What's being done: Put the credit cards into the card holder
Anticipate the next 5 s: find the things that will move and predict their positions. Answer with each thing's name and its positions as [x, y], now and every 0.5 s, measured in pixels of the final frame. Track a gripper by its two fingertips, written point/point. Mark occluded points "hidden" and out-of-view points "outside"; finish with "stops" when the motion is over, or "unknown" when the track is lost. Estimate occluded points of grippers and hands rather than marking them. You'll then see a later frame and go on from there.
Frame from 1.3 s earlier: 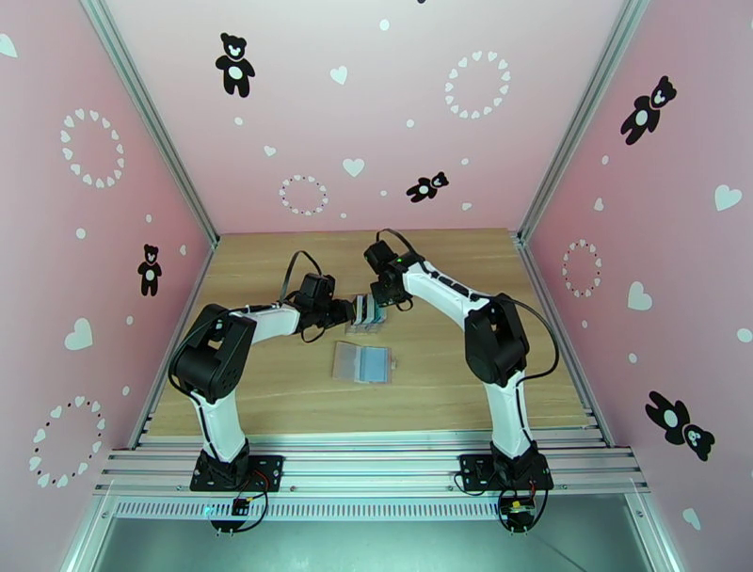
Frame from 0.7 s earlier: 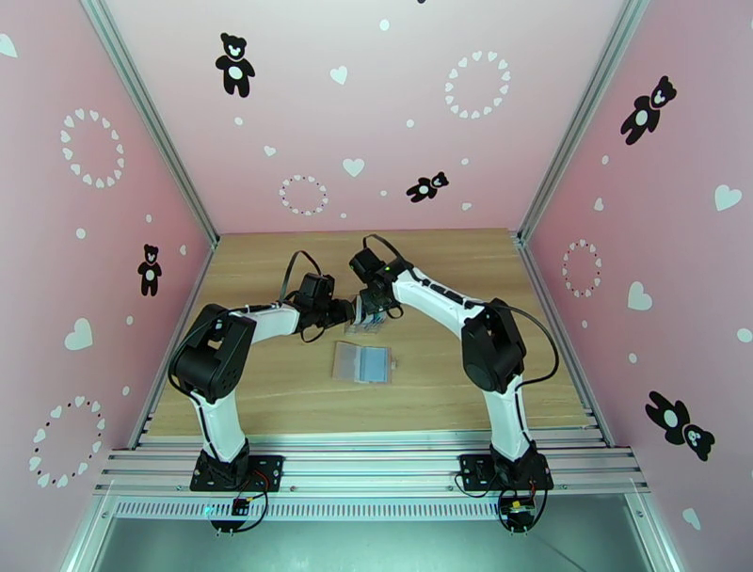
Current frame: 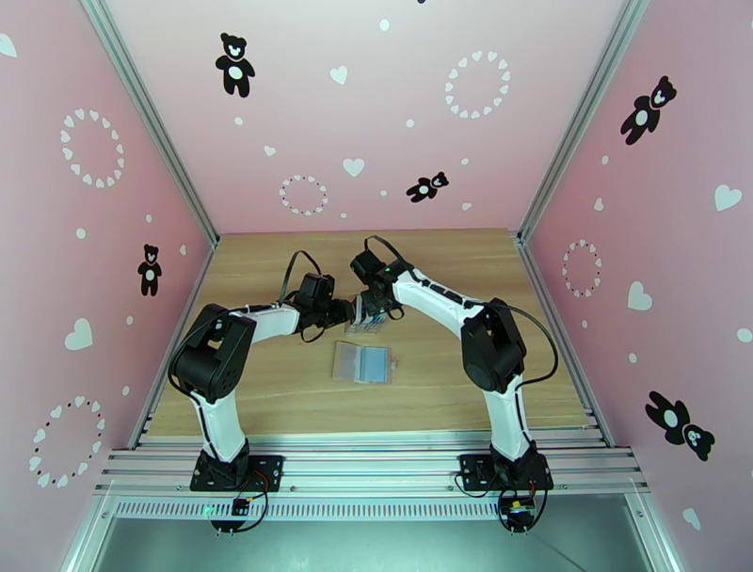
teal credit card: [371, 310] [371, 310] [371, 310] [371, 310] [371, 310] [371, 309] [371, 306] [373, 301] [376, 304] [376, 325] [374, 340]
right gripper: [366, 306]/[369, 314] [366, 310]/[369, 319] [368, 307]/[372, 316] [368, 305]/[372, 314] [366, 305]/[369, 312] [365, 305]/[367, 311] [367, 304]/[369, 310] [370, 299]/[371, 305] [375, 302]/[376, 308] [380, 326]/[380, 331] [381, 343]/[381, 348]

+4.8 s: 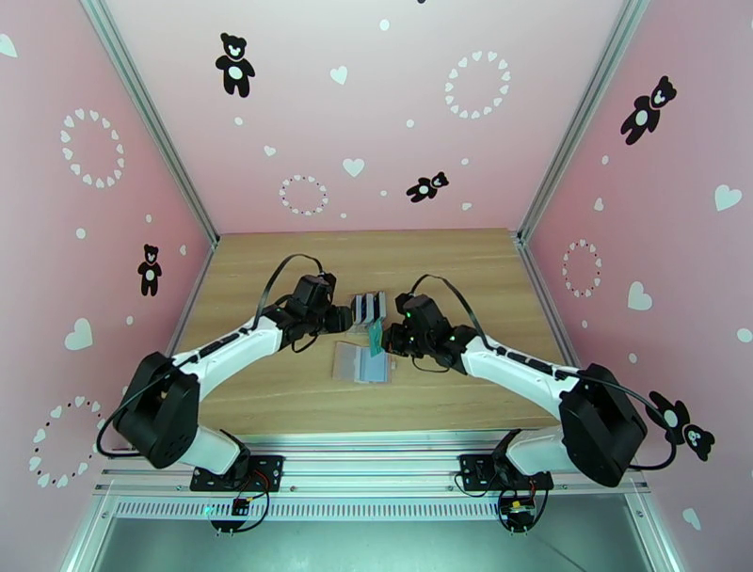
teal credit card: [375, 338] [373, 344] [371, 351] [368, 358] [368, 360] stops
left gripper: [353, 318]/[352, 325] [352, 330]/[351, 337] [351, 343]/[349, 350] [351, 355]/[348, 362] [349, 361]/[347, 368] stops
right gripper: [382, 340]/[382, 345] [380, 347]/[380, 352] [378, 354]/[378, 359] [375, 361]/[375, 366] [375, 363]/[375, 368] [374, 367]/[374, 371] [373, 368]/[373, 372] [374, 368]/[374, 373] [371, 367]/[371, 372] [365, 365]/[365, 370] [372, 365]/[372, 370]

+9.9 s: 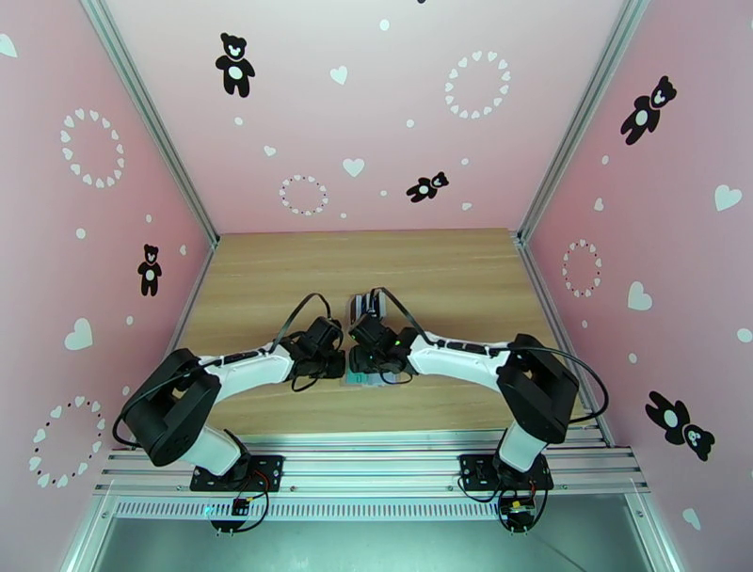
left gripper: [345, 366]/[344, 373] [348, 370]/[346, 377] [351, 374]/[349, 381] [354, 376]/[352, 383] [354, 375]/[351, 382] [353, 373]/[351, 380] [355, 374]/[352, 381] [357, 374]/[355, 382] [362, 375]/[359, 382] stops
right gripper: [352, 362]/[352, 368] [357, 360]/[357, 365] [362, 357]/[362, 362] [366, 354]/[366, 360] [369, 352]/[369, 358] [371, 351]/[371, 357] [369, 352]/[369, 358] [365, 353]/[365, 359] [358, 351]/[358, 357] [355, 350]/[355, 356] [352, 349]/[352, 355]

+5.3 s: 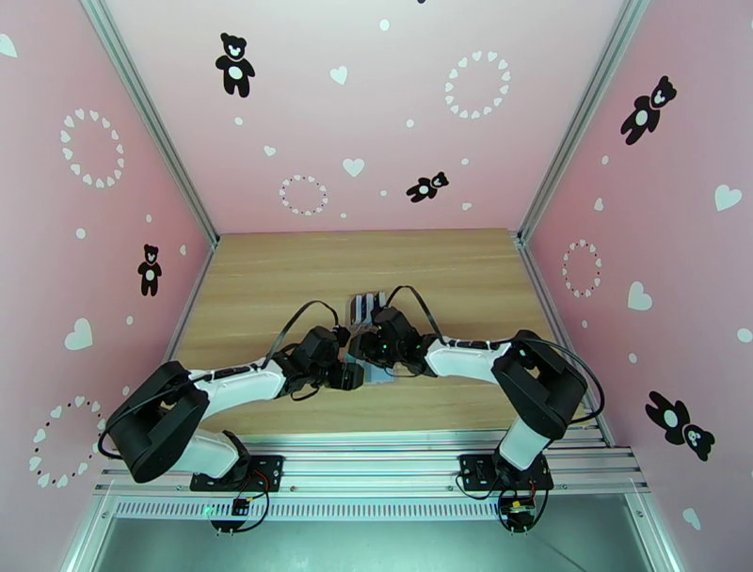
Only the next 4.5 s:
left gripper: [364, 375]/[361, 382] [360, 374]/[358, 381] [353, 370]/[351, 377] [342, 347]/[340, 354] [348, 310]/[347, 317] [353, 312]/[352, 319] stops
right gripper: [349, 347]/[349, 353] [354, 337]/[354, 343] [361, 334]/[361, 341] [368, 340]/[368, 347] [376, 338]/[376, 346] [380, 324]/[381, 333] [380, 315]/[381, 325] [375, 306]/[378, 315] [371, 305]/[373, 314] [368, 306]/[371, 315]

